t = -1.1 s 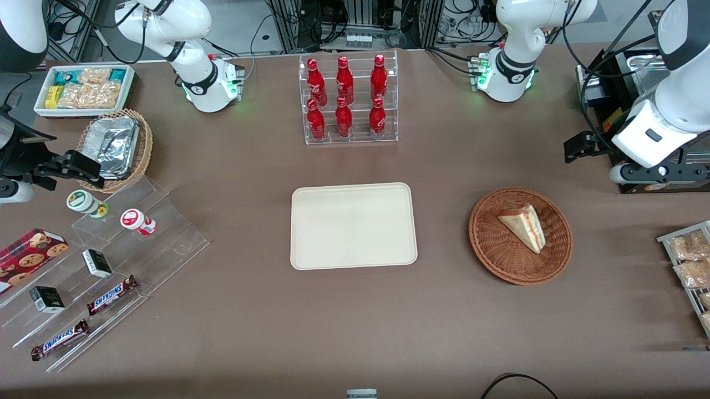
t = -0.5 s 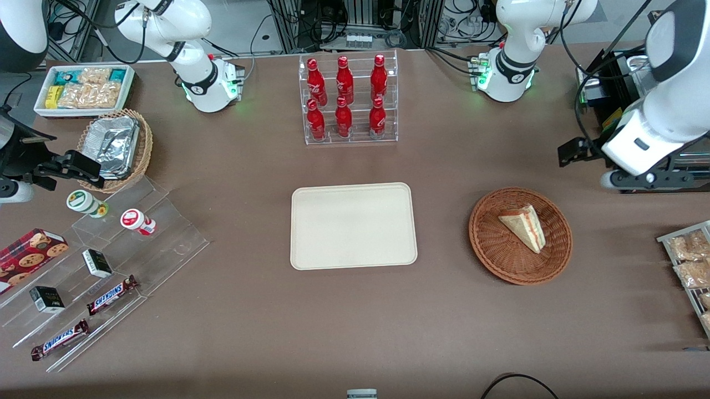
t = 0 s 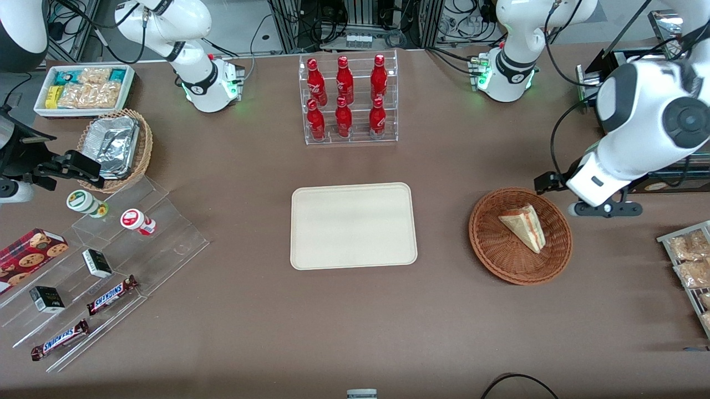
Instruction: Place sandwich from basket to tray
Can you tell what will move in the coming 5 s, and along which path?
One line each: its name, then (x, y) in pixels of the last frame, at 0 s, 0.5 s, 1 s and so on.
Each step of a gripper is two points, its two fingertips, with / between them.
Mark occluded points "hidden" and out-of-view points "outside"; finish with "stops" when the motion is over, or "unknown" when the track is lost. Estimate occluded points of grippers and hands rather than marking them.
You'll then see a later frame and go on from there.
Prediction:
triangular sandwich: (525, 227) (525, 227) (525, 227) (525, 227) (525, 227) (525, 227) (523, 226) (507, 226) (451, 228) (397, 230) (366, 228)
gripper: (540, 191)/(577, 191) (529, 207)/(562, 205) (528, 219)/(554, 204) (524, 224)/(546, 205) (518, 229)/(537, 210) (518, 226)/(530, 213) (523, 217)/(528, 212) (508, 215)/(514, 212) (450, 214)/(455, 213) (395, 217)/(401, 216) (361, 215)/(366, 214)

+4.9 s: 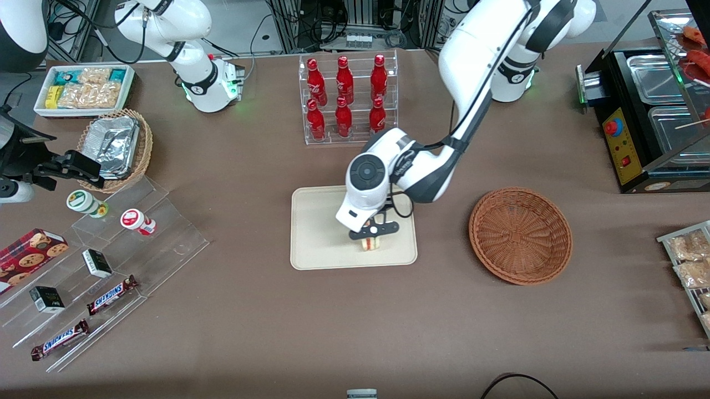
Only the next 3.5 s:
gripper: (366, 215)/(371, 214) (355, 215)/(361, 214) (355, 216)/(362, 214) (341, 220)/(369, 213) (351, 220)/(382, 210) (392, 222)/(427, 215) (449, 223)/(486, 218) (505, 209)/(543, 208)

